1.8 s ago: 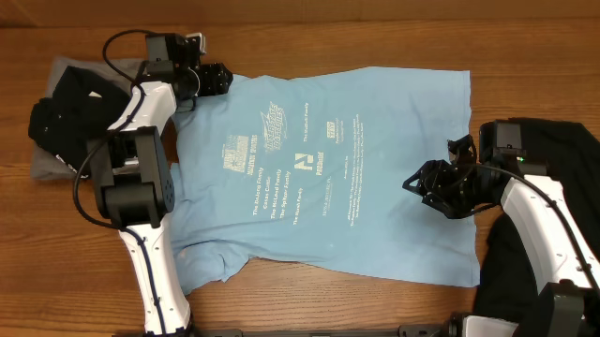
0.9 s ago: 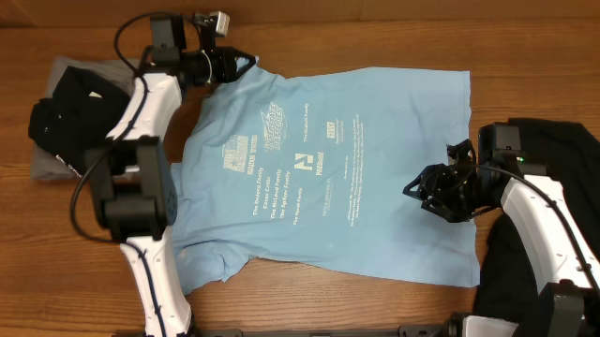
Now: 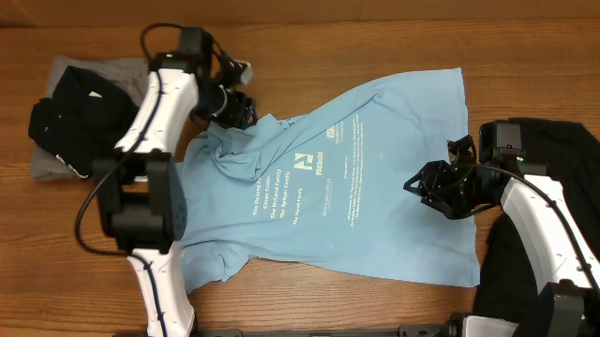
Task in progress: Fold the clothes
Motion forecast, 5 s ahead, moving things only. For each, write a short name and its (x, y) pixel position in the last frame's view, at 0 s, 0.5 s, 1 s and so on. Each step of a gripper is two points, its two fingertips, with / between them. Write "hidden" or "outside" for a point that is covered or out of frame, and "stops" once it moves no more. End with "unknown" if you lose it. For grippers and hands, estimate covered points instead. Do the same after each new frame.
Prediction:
light blue t-shirt: (328, 186) (328, 186) (328, 186) (328, 186) (328, 186) (327, 184) (325, 182) (323, 179) (320, 177) stops
robot's left gripper: (235, 117)/(257, 122) (245, 139)/(253, 140) (243, 104)/(244, 104) (228, 126)/(247, 129) (239, 145)/(239, 145) (231, 101)/(231, 102) (205, 29)/(206, 29) outside/(211, 4) (195, 103)/(206, 104) (197, 149)/(202, 148) (177, 157)/(186, 155)
robot's right gripper: (406, 187)/(422, 199) (405, 188)/(422, 199) (405, 188)/(422, 200) (405, 190)/(422, 202) (405, 190)/(422, 202) (405, 190)/(422, 202) (405, 187)/(422, 199) (405, 183)/(423, 195) (409, 175)/(425, 185) (409, 178)/(423, 187) (419, 173)/(422, 176)

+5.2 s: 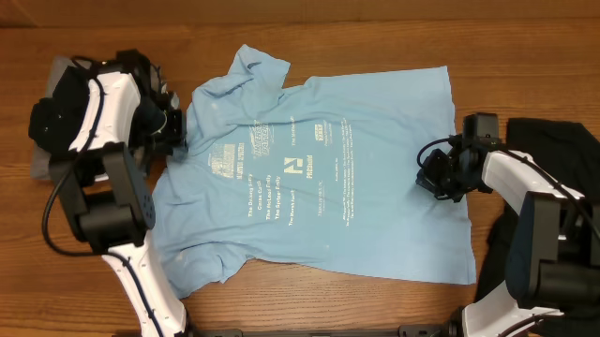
light blue t-shirt: (315, 175) (321, 177) (328, 179) (328, 183) (322, 185) (321, 185) (318, 183) (314, 182) (318, 180) (328, 176) (338, 171)
robot's left gripper: (173, 152)/(187, 148) (188, 132)/(207, 129) (228, 174)/(229, 174) (171, 196)/(174, 195) (230, 120)/(232, 120) (232, 115)/(235, 115) (173, 91)/(177, 90) (197, 57)/(204, 57) (214, 74)/(222, 74) (216, 95)/(217, 95) (245, 125)/(245, 125)
robot's right gripper: (421, 184)/(421, 184) (469, 191)/(472, 195) (466, 168)/(474, 177) (447, 156)/(457, 164) (430, 152)/(441, 160) (428, 169)/(439, 178) (427, 173)/(439, 182) (437, 134)/(439, 135) (444, 125)/(444, 125) (462, 115)/(473, 126) (467, 90)/(480, 101)

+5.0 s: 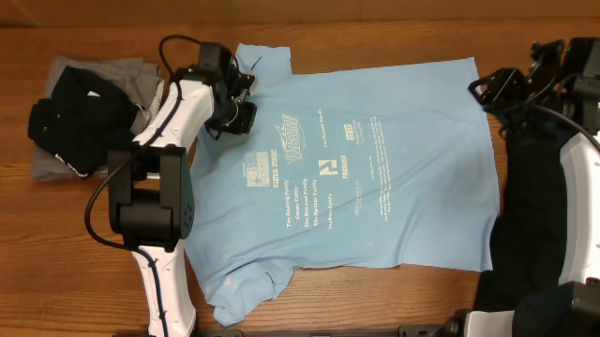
light blue t-shirt: (338, 171) (328, 167) (300, 155) (302, 156) (310, 159) stops
robot's left gripper: (245, 125)/(245, 125) (222, 102)/(222, 102) (188, 64)/(196, 63) (167, 55)/(179, 54) (141, 103)/(159, 102) (187, 222)/(203, 218) (221, 271)/(240, 268) (217, 279)/(219, 279) (207, 271)/(233, 265) (225, 285)/(225, 285) (210, 274)/(235, 267)
robot's right gripper: (467, 90)/(480, 101) (436, 103)/(451, 113) (442, 144)/(449, 148) (443, 196)/(443, 196) (453, 195)/(463, 205) (453, 176)/(471, 192) (452, 177)/(470, 193) (455, 179)/(474, 196) (475, 185)/(496, 208) (475, 184)/(497, 208) (488, 189)/(511, 218)

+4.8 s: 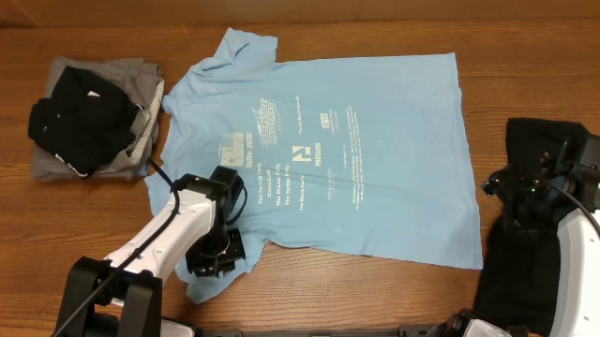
light blue t-shirt: (310, 159) (310, 159) (310, 159) (311, 158) (312, 157) (312, 157) (312, 154) (312, 147) (311, 137) stops
robot's left gripper: (216, 276)/(224, 273) (210, 287)/(230, 280) (223, 288)/(223, 288) (214, 255)/(214, 255) (206, 252)/(206, 252) (198, 250)/(199, 250) (165, 250)/(165, 250) (168, 208)/(168, 208) (184, 150)/(184, 150) (174, 146)/(197, 142) (218, 165)/(238, 166)
robot's right gripper: (483, 186)/(506, 214) (489, 189)/(511, 219) (489, 189)/(511, 219) (473, 213)/(493, 240) (448, 253)/(458, 271) (458, 262)/(458, 262) (479, 242)/(479, 243) (484, 206)/(484, 206) (455, 158)/(455, 158) (444, 137)/(457, 156) (435, 167)/(449, 185)

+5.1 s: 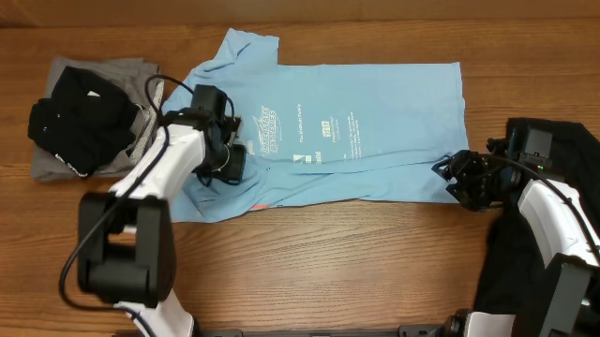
robot's left gripper: (223, 172)/(241, 174) (236, 169)/(236, 169) (244, 133)/(245, 133) (216, 146)/(242, 151) (212, 150)/(225, 151) (208, 132)/(208, 132) (178, 129)/(178, 129) (146, 138)/(183, 135) (162, 205)/(190, 198) (173, 218)/(174, 218) (160, 218)/(161, 218)
robot's right gripper: (434, 169)/(448, 187) (434, 169)/(448, 187) (435, 169)/(449, 187) (434, 172)/(448, 190) (434, 172)/(449, 190) (434, 172)/(448, 190) (434, 173)/(449, 191) (434, 175)/(450, 192) (439, 177)/(458, 196) (440, 193)/(459, 212) (461, 213)/(461, 213)

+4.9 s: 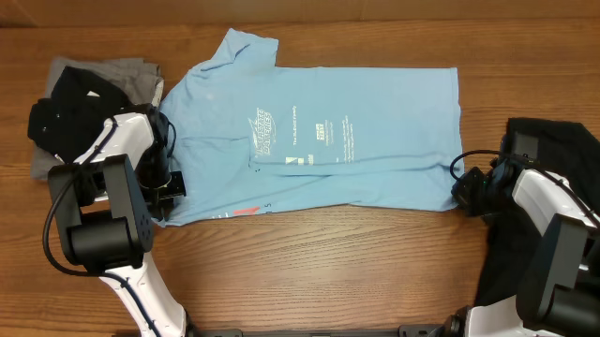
light blue t-shirt: (305, 138) (306, 160) (306, 160) (306, 159) stops
robot's left gripper: (164, 220)/(164, 220) (140, 210)/(146, 209) (134, 213)/(149, 210) (155, 189)/(169, 186) (163, 173)/(177, 170) (233, 152)/(251, 157) (234, 167)/(252, 172) (234, 157)/(246, 160) (230, 133)/(230, 133) (214, 137)/(233, 139) (174, 162)/(195, 159)
robot's right gripper: (456, 202)/(457, 204) (477, 217)/(492, 234) (441, 205)/(458, 223) (444, 201)/(444, 201) (452, 174)/(460, 186) (444, 184)/(450, 192) (442, 216)/(449, 225) (436, 225)/(443, 234) (445, 232)/(454, 242) (452, 231)/(455, 235) (466, 188)/(481, 203)

